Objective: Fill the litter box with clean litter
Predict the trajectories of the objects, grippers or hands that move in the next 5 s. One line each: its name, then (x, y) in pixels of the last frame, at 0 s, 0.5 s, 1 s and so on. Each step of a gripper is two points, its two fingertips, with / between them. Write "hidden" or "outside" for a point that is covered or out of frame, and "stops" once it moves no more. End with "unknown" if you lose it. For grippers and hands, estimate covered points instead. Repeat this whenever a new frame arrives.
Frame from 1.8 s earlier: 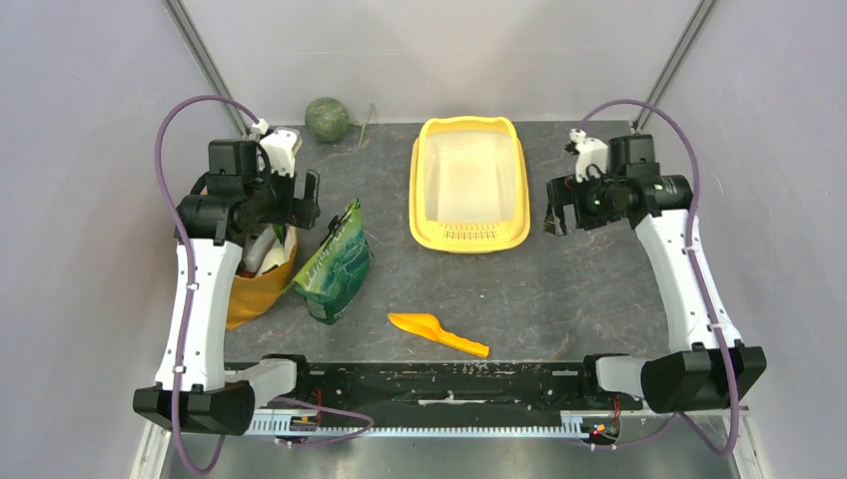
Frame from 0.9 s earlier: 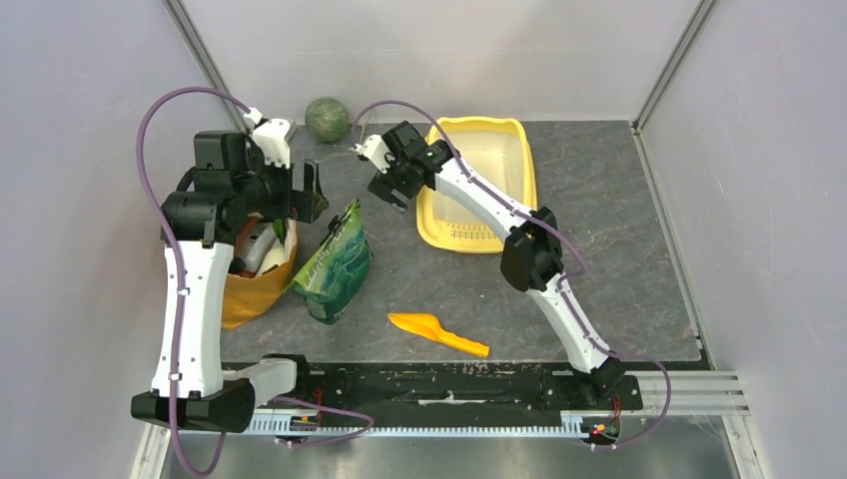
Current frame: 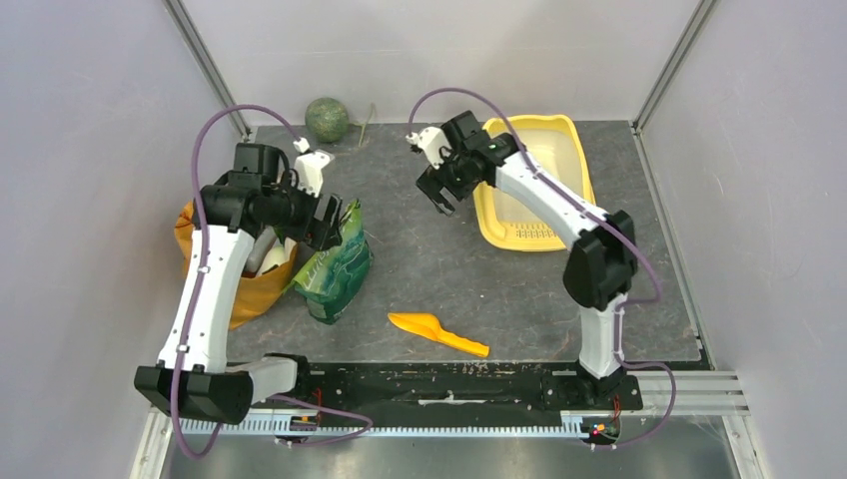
green litter bag: (335, 265) (335, 265) (336, 265) (345, 265) (369, 264) (392, 262) stops
black bag clip: (332, 229) hidden hidden hidden hidden (401, 241) stops
robot's left gripper: (311, 225)/(340, 240) (319, 243)/(344, 260) (315, 266)/(324, 272) (331, 256)/(331, 256) (367, 231)/(367, 231) (369, 239)/(369, 239) stops
robot's right gripper: (441, 209)/(462, 182) (451, 223)/(474, 199) (460, 228)/(484, 207) (460, 228)/(484, 209) (460, 222)/(483, 204) (431, 211)/(449, 205) (440, 212)/(448, 189) (408, 246)/(412, 216) (397, 248)/(401, 219) (394, 240)/(397, 222) (394, 235)/(396, 226)

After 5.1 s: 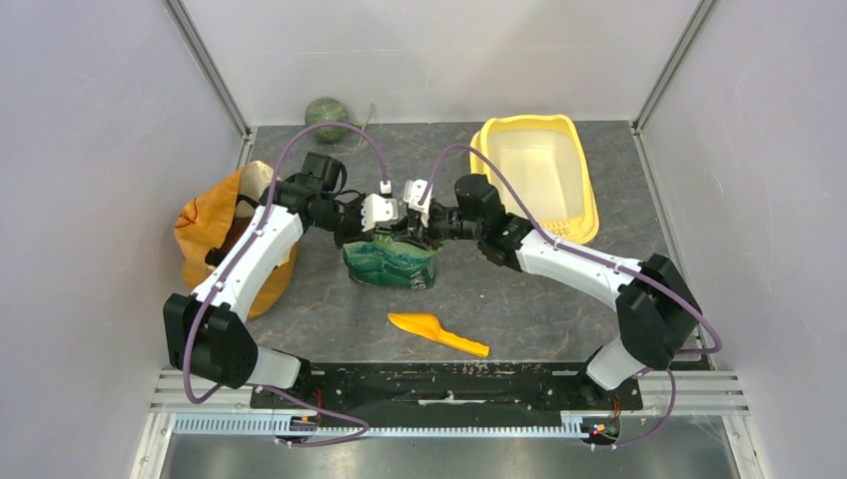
black bag clip: (400, 234) (398, 232) (413, 233) (464, 246) (489, 287) (494, 310) stops
robot's left gripper: (373, 238)/(373, 238) (372, 238)/(372, 238) (373, 238)/(373, 238) (373, 238)/(373, 238) (373, 238)/(373, 238) (373, 239)/(373, 239) (367, 246)/(367, 246) (369, 242)/(369, 242) (372, 241)/(372, 241) (363, 211)/(367, 230) (357, 189)/(370, 204)
robot's right gripper: (395, 235)/(396, 226) (396, 233)/(398, 225) (404, 233)/(406, 224) (463, 233)/(466, 224) (489, 304)/(491, 297) (490, 316)/(495, 296) (457, 270)/(468, 242) (417, 247)/(429, 238) (407, 244)/(411, 241) (409, 240)/(409, 240) (418, 242)/(418, 242)

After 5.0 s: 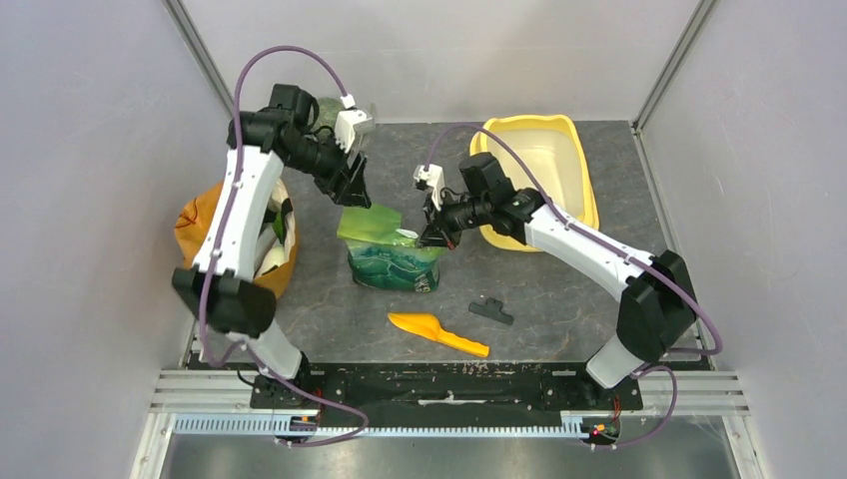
green litter bag: (389, 253) (390, 254) (390, 254) (389, 251) (389, 251) (386, 251) (375, 260) stops
robot's left gripper: (357, 189)/(370, 204) (362, 191)/(374, 203) (369, 203)/(380, 215) (372, 202)/(381, 215) (377, 215)/(384, 224) (377, 217)/(377, 217) (359, 240)/(359, 240) (362, 236)/(362, 236) stops
robot's right gripper: (418, 242)/(418, 242) (417, 241)/(417, 241) (417, 241)/(417, 241) (416, 239)/(416, 239) (417, 238)/(417, 238) (417, 249)/(422, 229) (429, 223)/(442, 209) (412, 236)/(424, 219) (408, 234)/(422, 216) (411, 232)/(422, 214) (406, 238)/(416, 221)

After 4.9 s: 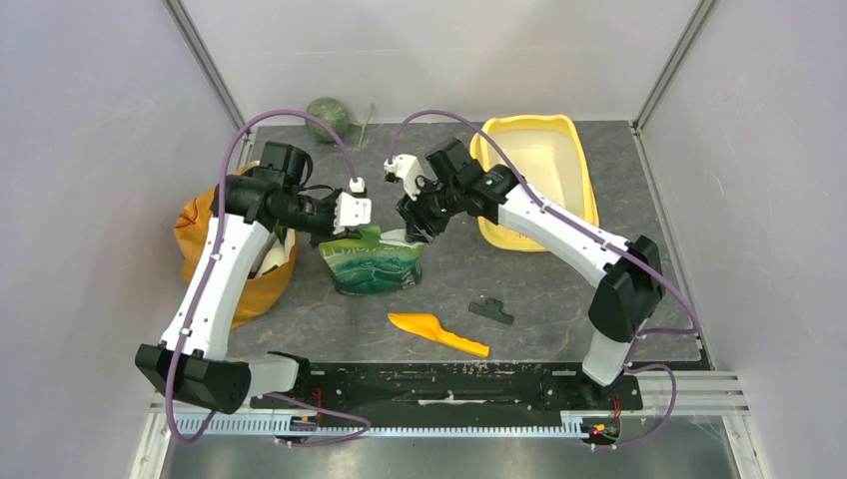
green litter bag: (373, 261) (373, 259) (379, 256) (384, 254) (385, 257) (387, 254) (387, 253) (386, 253) (386, 253) (390, 249) (394, 249)
robot's left gripper: (361, 235)/(361, 235) (362, 231)/(362, 231) (363, 228)/(363, 228) (377, 230)/(377, 230) (387, 234)/(387, 234) (381, 230)/(381, 230) (381, 230)/(381, 230) (381, 230)/(381, 230) (383, 227)/(383, 227) (388, 213)/(388, 213) (389, 224)/(389, 224)
robot's right gripper: (408, 238)/(416, 223) (406, 241)/(413, 223) (411, 225)/(411, 225) (412, 220)/(412, 220) (400, 224)/(400, 224) (401, 219)/(409, 216) (426, 216)/(436, 200) (420, 256)/(417, 232) (412, 248)/(412, 248) (414, 228)/(414, 228) (417, 249)/(417, 227)

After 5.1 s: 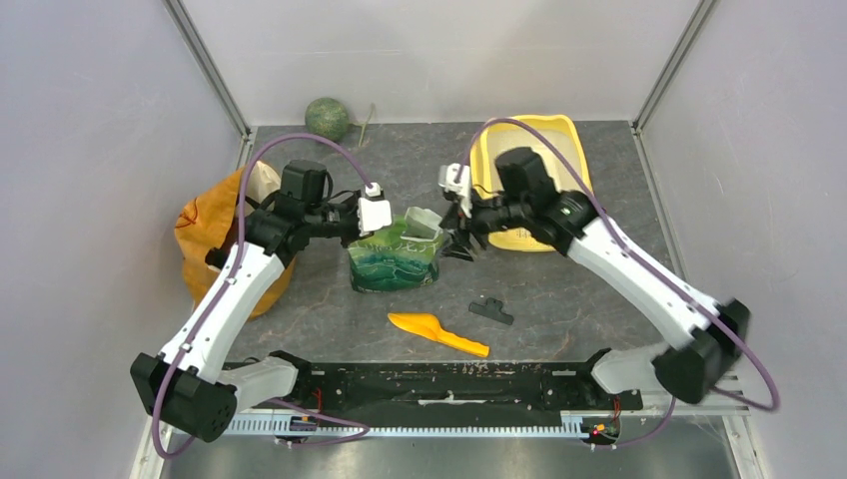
orange scoop: (437, 333) (437, 333) (437, 333) (437, 333) (435, 342) (414, 290) (457, 215) (470, 215) (472, 208) (469, 179) (468, 157)
robot's left gripper: (389, 225)/(389, 225) (385, 217)/(388, 234) (380, 206)/(386, 242) (373, 196)/(384, 235) (357, 185)/(376, 224) (332, 190)/(360, 233) (390, 136)/(403, 182) (441, 169)/(442, 203) (454, 193)/(454, 197) (426, 152)/(426, 154) (431, 140)/(432, 141)
robot's right gripper: (436, 253)/(439, 226) (466, 312)/(469, 285) (466, 339)/(463, 308) (467, 349)/(463, 322) (463, 353)/(461, 340) (444, 325)/(443, 316) (481, 229)/(485, 221) (489, 247)/(492, 239) (490, 249)/(499, 223) (514, 133)/(547, 111) (505, 126)/(520, 131)

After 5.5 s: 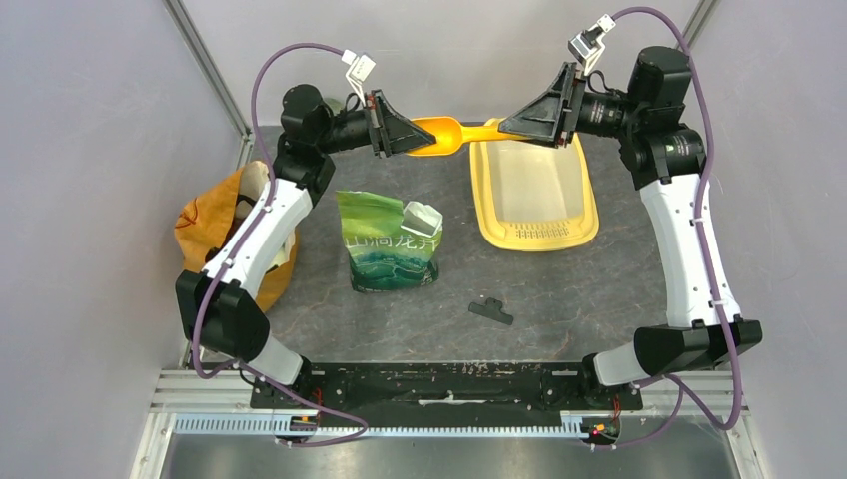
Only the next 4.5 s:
yellow litter box: (535, 183) (535, 183) (535, 183) (535, 183) (535, 183) (535, 183) (535, 183) (535, 189) (538, 208) (539, 213)
orange scoop: (467, 134) (471, 139) (470, 142) (478, 147) (487, 155) (518, 161) (554, 181) (555, 204) (554, 225) (546, 208)
robot's left gripper: (435, 137)/(436, 138) (441, 141)/(442, 141) (441, 146)/(442, 146) (423, 140)/(435, 150) (365, 179)/(375, 210) (374, 186)/(377, 217) (379, 189)/(382, 220) (383, 191)/(385, 216) (385, 200)/(386, 219) (379, 217)/(379, 217)
robot's right gripper: (501, 125)/(507, 131) (496, 126)/(500, 132) (495, 136)/(499, 140) (497, 140)/(499, 143) (511, 142)/(514, 145) (538, 149)/(544, 151) (563, 166)/(571, 165) (555, 204)/(563, 202) (559, 227)/(566, 224) (554, 200)/(561, 197)

